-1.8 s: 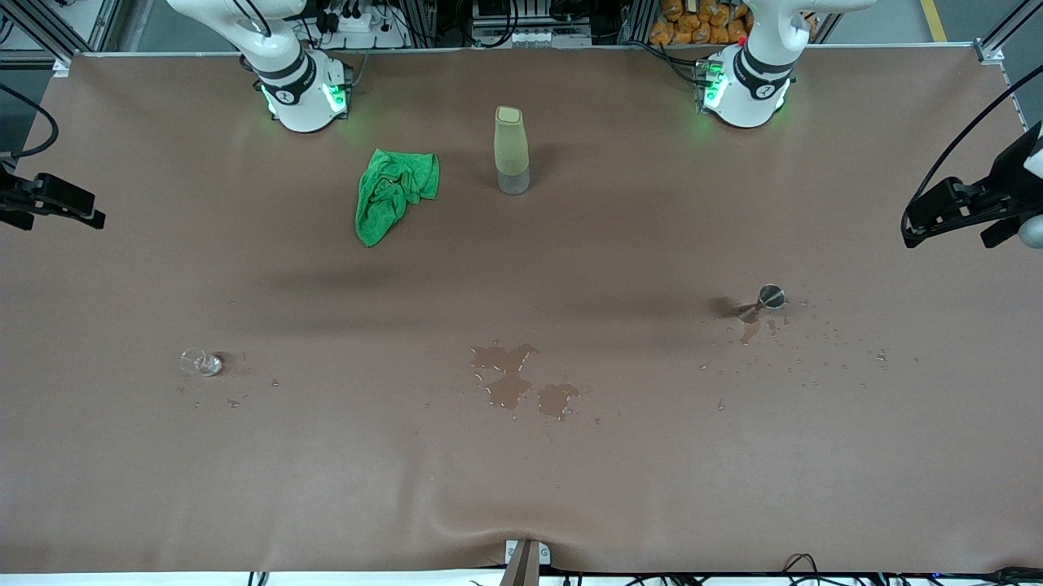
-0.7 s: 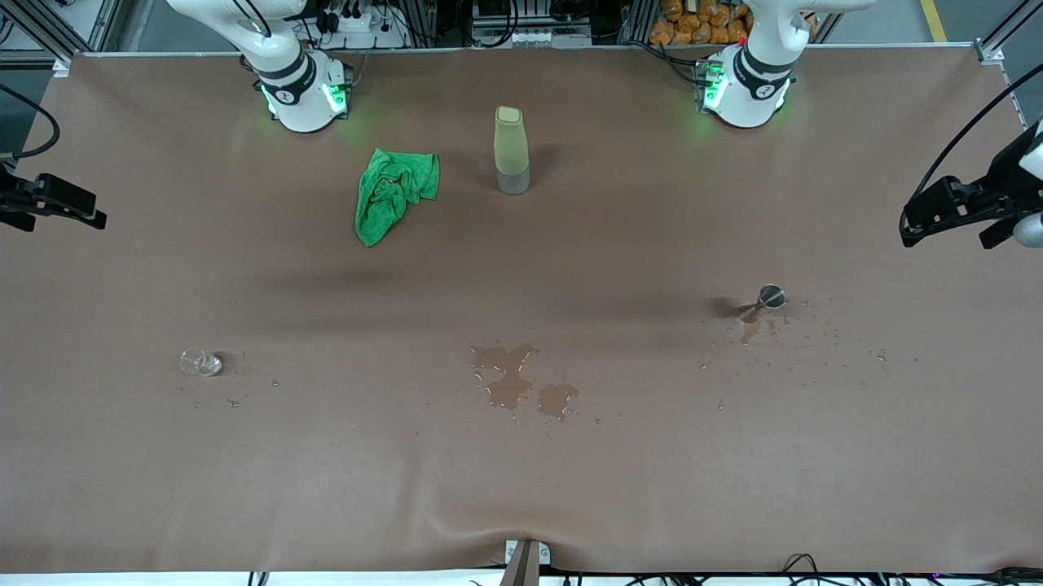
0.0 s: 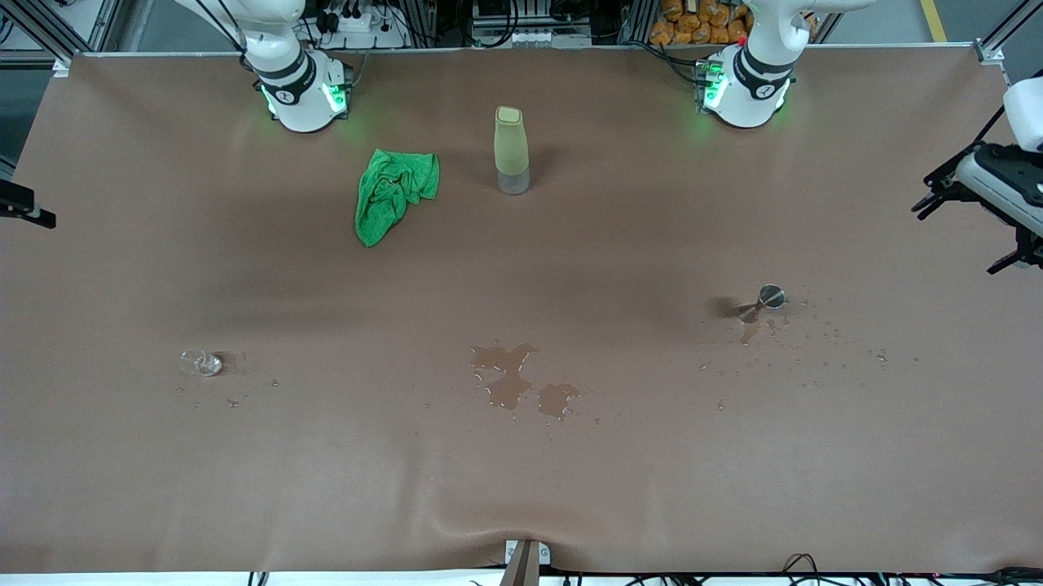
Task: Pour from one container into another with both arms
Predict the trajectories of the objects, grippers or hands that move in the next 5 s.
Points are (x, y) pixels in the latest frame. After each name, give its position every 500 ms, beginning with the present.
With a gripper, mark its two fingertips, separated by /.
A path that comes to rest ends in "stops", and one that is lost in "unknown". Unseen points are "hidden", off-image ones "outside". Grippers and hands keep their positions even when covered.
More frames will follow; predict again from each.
robot's left gripper: (923, 219)/(989, 267) (934, 214)/(981, 272) (949, 207)/(991, 268) (925, 234)/(952, 293) (894, 251)/(912, 307) (872, 260)/(886, 313) (859, 267)/(870, 318) (836, 283)/(848, 330) (811, 294)/(825, 338) (791, 291)/(804, 333) (776, 284)/(790, 325)
robot's right gripper: outside/(55, 223) outside/(17, 228) outside/(25, 254) (12, 315)/(46, 274) (58, 335)/(90, 293) (112, 351)/(140, 313) (141, 356)/(167, 318) (165, 359)/(190, 322) (169, 368)/(197, 332) (174, 382)/(205, 347) (184, 390)/(215, 356)

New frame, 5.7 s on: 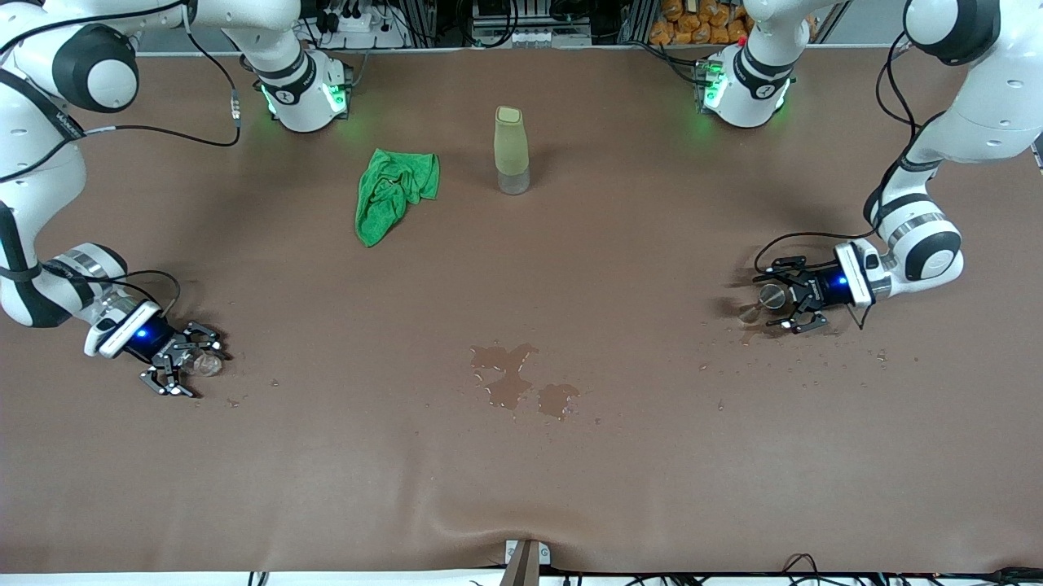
small clear glass cup: (200, 363) (203, 365) (205, 367) (209, 377) (218, 389) (232, 399) (249, 406) (254, 412) (259, 423) (265, 429) (287, 433)
metal jigger: (763, 304) (762, 304) (761, 303) (753, 309) (733, 328) (693, 346) (653, 351) (622, 347) (594, 338) (566, 328) (541, 319)
robot's left gripper: (754, 283)/(767, 324) (749, 289)/(758, 318) (749, 301)/(752, 310) (741, 309)/(744, 319) (720, 329)/(724, 339) (675, 353)/(680, 364) (638, 356)/(644, 367) (605, 352)/(611, 362) (575, 342)/(580, 352) (556, 331)/(561, 341) (532, 323)/(536, 333)
robot's right gripper: (194, 396)/(224, 361) (216, 388)/(226, 376) (224, 388)/(229, 381) (231, 399)/(236, 392) (244, 409)/(249, 402) (254, 418)/(259, 410) (278, 428)/(282, 420) (277, 433)/(282, 425) (283, 449)/(289, 441) (286, 454)/(292, 447) (311, 459)/(317, 452)

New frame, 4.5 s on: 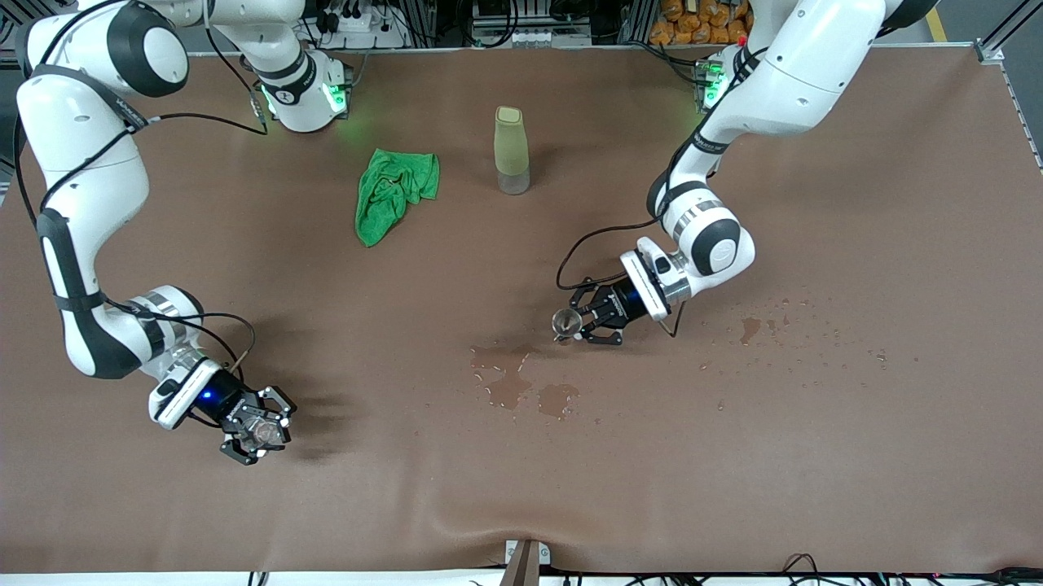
small clear glass cup: (266, 430) (289, 433) (294, 435) (301, 429) (331, 406) (408, 358) (466, 315) (489, 285) (501, 269) (504, 262) (507, 257)
metal jigger: (564, 327) (539, 319) (525, 317) (511, 317) (502, 319) stops
robot's left gripper: (554, 330)/(559, 340) (529, 321)/(533, 331) (513, 317)/(517, 327) (500, 318)/(503, 329) stops
robot's right gripper: (287, 455)/(293, 447) (314, 459)/(320, 452) (322, 462)/(328, 454) (330, 457)/(336, 449) (352, 436)/(357, 427) (454, 373)/(457, 363) (526, 314)/(528, 304) (543, 279)/(544, 269) (541, 271)/(543, 262) (545, 259)/(547, 250) (549, 252)/(550, 244)

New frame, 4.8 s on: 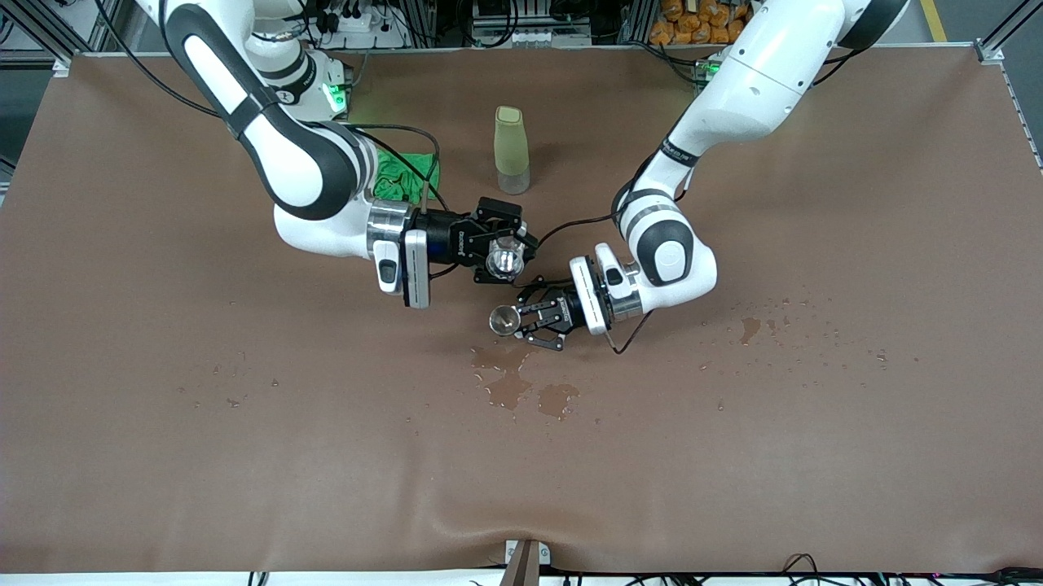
small clear glass cup: (507, 257) (507, 257) (502, 263) (497, 268) (494, 272) stops
robot's right gripper: (547, 254)/(549, 245) (548, 252)/(550, 244) (544, 257)/(545, 250) (538, 263)/(540, 255) (535, 266)/(537, 259) stops

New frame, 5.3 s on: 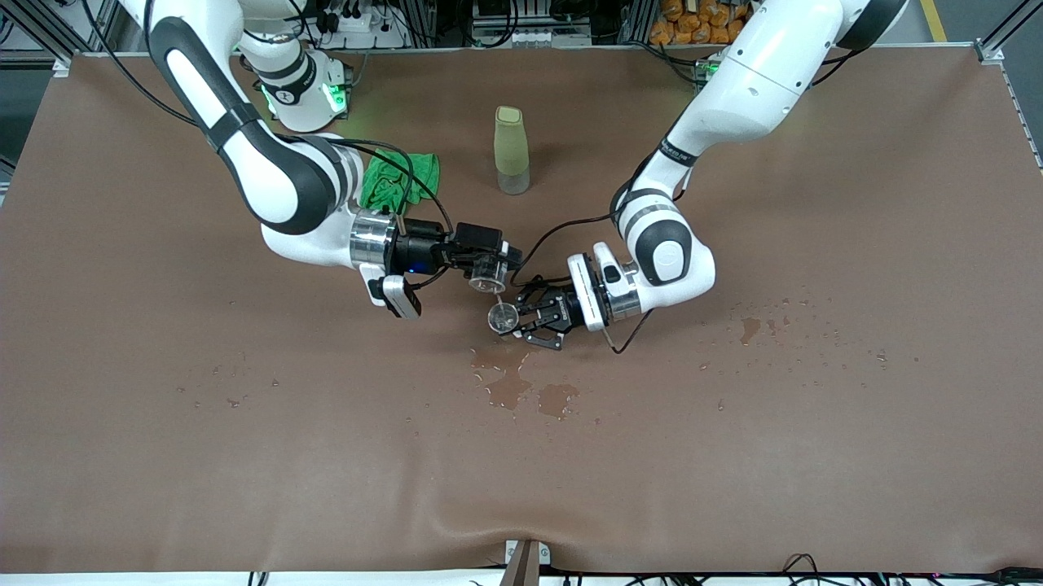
small clear glass cup: (489, 273) (489, 273) (484, 276) (485, 279) (486, 281) (484, 285) (480, 289) (431, 320) (351, 356) (256, 374) (243, 375)
metal jigger: (504, 322) (504, 322) (504, 322) (504, 322) (504, 322) (504, 322) (505, 323) (524, 336) (584, 347) (659, 342) (705, 333)
robot's left gripper: (496, 323)/(499, 334) (495, 323)/(498, 334) (495, 324)/(499, 335) (495, 325)/(498, 336) (495, 325)/(498, 336) (495, 325)/(498, 336) (495, 326)/(499, 336) (514, 339)/(517, 350) (577, 349)/(580, 360) (648, 340)/(650, 351) (722, 330)/(724, 341)
robot's right gripper: (533, 263)/(533, 259) (534, 259)/(534, 256) (530, 263)/(529, 260) (530, 265)/(529, 262) (530, 266)/(529, 264) (530, 272)/(529, 269) (530, 273)/(529, 269) (481, 311)/(482, 305) (384, 361)/(387, 354) (289, 374)/(291, 367) (275, 376)/(278, 368)

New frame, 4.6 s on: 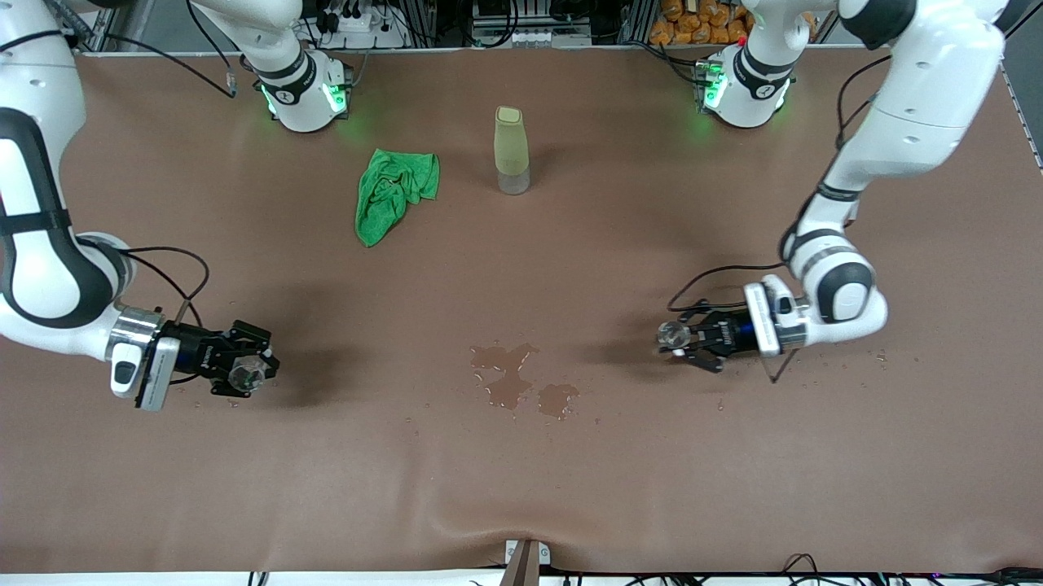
small clear glass cup: (246, 376) (243, 375) (240, 374) (238, 373) (236, 373) (224, 375) (204, 380) (185, 384) (173, 374) stops
metal jigger: (667, 342) (709, 332) (752, 323) (788, 314) (780, 312) stops
robot's left gripper: (657, 340)/(659, 350) (726, 330)/(729, 340) (759, 321)/(761, 331) (776, 312)/(778, 322) (765, 309)/(767, 319) (767, 308)/(769, 317) (766, 307)/(769, 316) (768, 296)/(775, 327) (787, 292)/(798, 334) (843, 282)/(854, 325) (898, 264)/(916, 300)
robot's right gripper: (284, 375)/(287, 367) (275, 376)/(278, 368) (272, 376)/(275, 369) (272, 376)/(274, 369) (268, 377)/(271, 369) (269, 378)/(272, 370) (252, 392)/(255, 385) (212, 399)/(216, 391) (199, 388)/(203, 382) (177, 400)/(197, 371) (144, 405)/(171, 364)

